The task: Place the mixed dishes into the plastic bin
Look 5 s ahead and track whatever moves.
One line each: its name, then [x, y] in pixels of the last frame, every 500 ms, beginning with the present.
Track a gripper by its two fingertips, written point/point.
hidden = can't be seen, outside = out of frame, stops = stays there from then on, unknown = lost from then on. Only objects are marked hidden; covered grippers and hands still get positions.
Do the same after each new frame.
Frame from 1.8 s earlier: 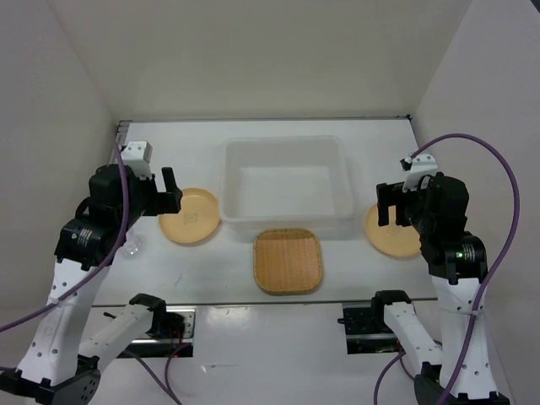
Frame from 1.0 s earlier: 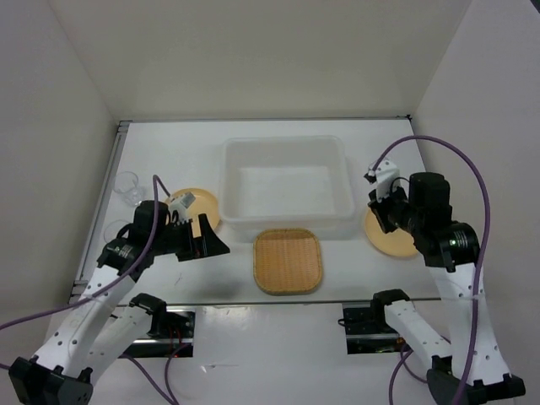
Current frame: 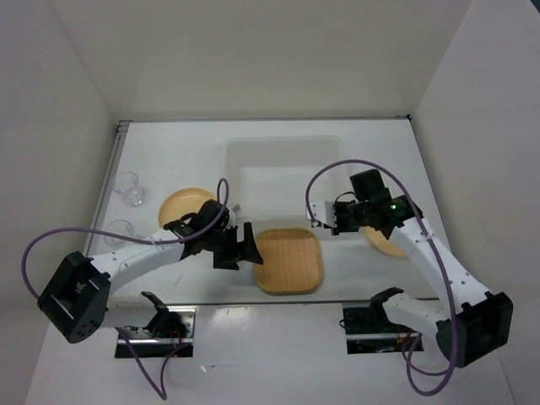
square woven bamboo tray: [288, 261] [288, 261] [287, 261] [283, 261] [284, 261] [284, 261] [284, 260] [283, 259] [286, 258] [286, 259] [287, 228]
translucent white plastic bin: [287, 184] [287, 183] [292, 180] [292, 179] [292, 178] [292, 178] [292, 178] [292, 178] [297, 177] stops
robot's left gripper: [239, 267]/[262, 262] [241, 265]/[263, 260] [248, 258]/[270, 254] [248, 259]/[271, 255] [251, 262]/[273, 259] [251, 262]/[273, 259] [251, 263]/[274, 260] [252, 263]/[274, 260] [260, 260]/[272, 259] [271, 263]/[272, 263] [263, 252]/[265, 252]
robot's right gripper: [329, 222]/[329, 222] [315, 257]/[315, 257] [319, 262]/[319, 262] [318, 260]/[318, 260] [312, 253]/[312, 253] [312, 254]/[312, 254] [316, 256]/[316, 256] [316, 258]/[316, 258] [320, 259]/[320, 259] [320, 260]/[320, 260] [327, 216]/[332, 209]

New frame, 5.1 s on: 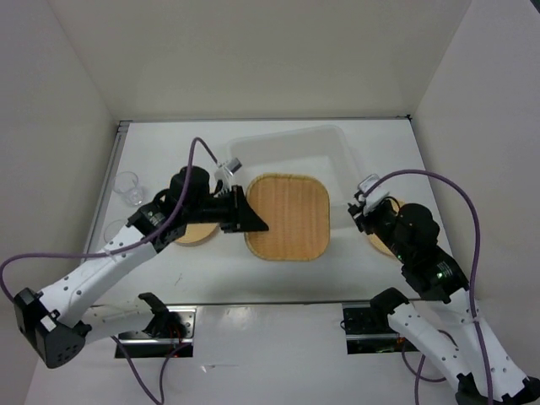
square woven bamboo tray: [288, 217] [304, 169] [311, 170] [316, 173] [316, 178] [316, 180] [314, 181] [311, 185] [305, 189] stops
robot's left gripper: [267, 226]/[268, 226] [291, 176]/[292, 175] [303, 162]/[304, 161] [304, 181]/[306, 181] [287, 190]/[307, 181] [283, 167]/[283, 167] [271, 206]/[271, 206] [247, 214]/[247, 214] [232, 189]/[232, 189] [228, 171]/[251, 167] [225, 174]/[251, 171]
robot's right gripper: [347, 203]/[360, 193] [377, 201]/[413, 196] [382, 200]/[420, 198] [383, 200]/[420, 198] [383, 200]/[420, 198] [383, 200]/[420, 198] [382, 200]/[419, 198] [381, 200]/[419, 198] [381, 200]/[418, 197] [394, 212]/[427, 201] [395, 236]/[419, 219]

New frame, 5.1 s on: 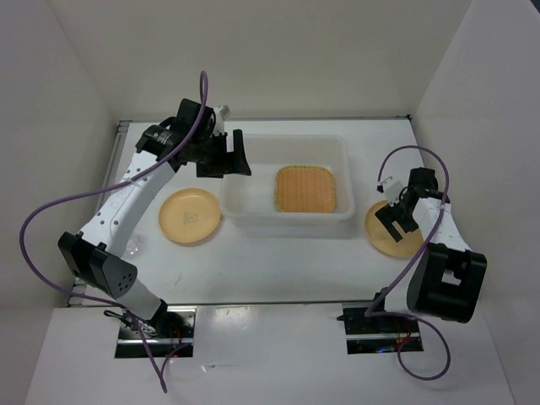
round orange plate: [397, 229] [399, 228] [396, 231] [398, 219] [411, 181] [397, 150] [314, 173] [301, 184] [305, 185] stops
robot's left gripper: [224, 175]/[250, 173] [225, 178]/[251, 176] [225, 179]/[251, 177] [225, 181]/[251, 178] [224, 178]/[250, 175] [225, 178]/[251, 175] [212, 181]/[238, 177] [196, 188]/[222, 182] [191, 196]/[218, 189] [173, 234]/[198, 218] [170, 249]/[187, 225]
robot's right gripper: [397, 237]/[420, 221] [407, 239]/[429, 228] [402, 235]/[422, 227] [413, 223]/[413, 223] [429, 191]/[429, 191] [448, 117]/[449, 117] [327, 150]/[327, 150] [320, 165]/[320, 165] [319, 167]/[338, 151] [344, 180]/[370, 164] [363, 198]/[392, 192]

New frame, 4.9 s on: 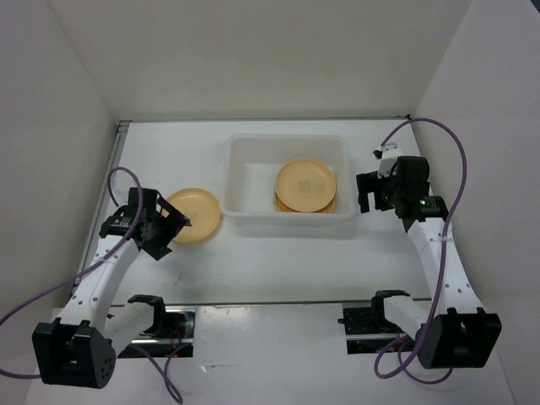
round orange plate: [189, 216] [189, 216] [185, 203] [179, 186] [213, 138] [270, 156] [297, 174] [305, 179] [305, 184] stops
robot's left gripper: [171, 248]/[189, 224] [174, 255]/[189, 231] [183, 238]/[185, 233] [170, 215]/[170, 215] [171, 162]/[171, 162] [251, 162]/[251, 162] [273, 180]/[273, 180] [277, 180]/[277, 180] [273, 180]/[290, 176] [178, 133]/[194, 123] [130, 188]/[153, 172]
robot's right gripper: [360, 200]/[389, 193] [374, 196]/[408, 191] [374, 197]/[408, 190] [374, 197]/[407, 189] [373, 197]/[407, 190] [373, 197]/[407, 190] [373, 196]/[407, 189] [372, 197]/[406, 190] stops

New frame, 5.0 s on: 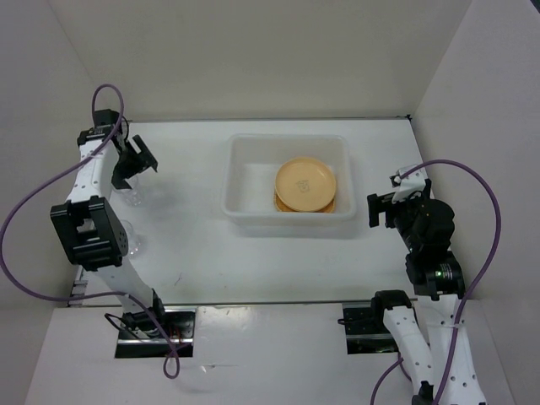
clear plastic cup: [129, 188] [130, 189] [141, 173] [201, 90] [249, 138] [251, 157] [248, 165] stops
robot's left gripper: [130, 187]/[154, 171] [129, 192]/[152, 178] [143, 182]/[143, 182] [221, 70]/[221, 70] [263, 137]/[263, 137] [260, 153]/[260, 153] [251, 161]/[270, 160] [157, 148]/[186, 136] [129, 223]/[153, 202] [122, 235]/[142, 214] [135, 226]/[140, 221]

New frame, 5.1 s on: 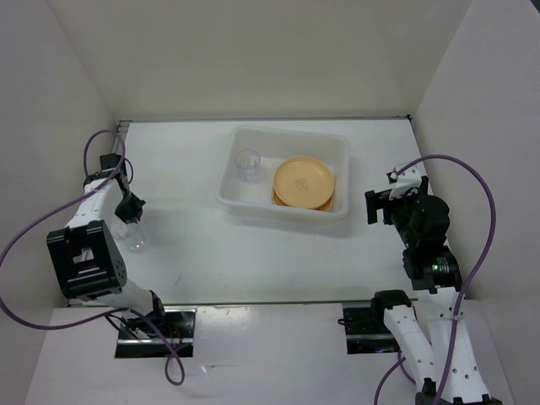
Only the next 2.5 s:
clear plastic cup: [129, 234] [161, 125] [248, 170] [242, 187] stops
robot's left gripper: [136, 220]/[136, 220] [161, 120]/[161, 120] [259, 168]/[259, 168] [251, 192]/[253, 193] [243, 164]/[269, 171] [208, 136]/[237, 135]
robot's right gripper: [368, 197]/[401, 188] [368, 197]/[401, 188] [368, 197]/[401, 187] [368, 197]/[401, 187] [372, 196]/[405, 188] [378, 193]/[413, 188]

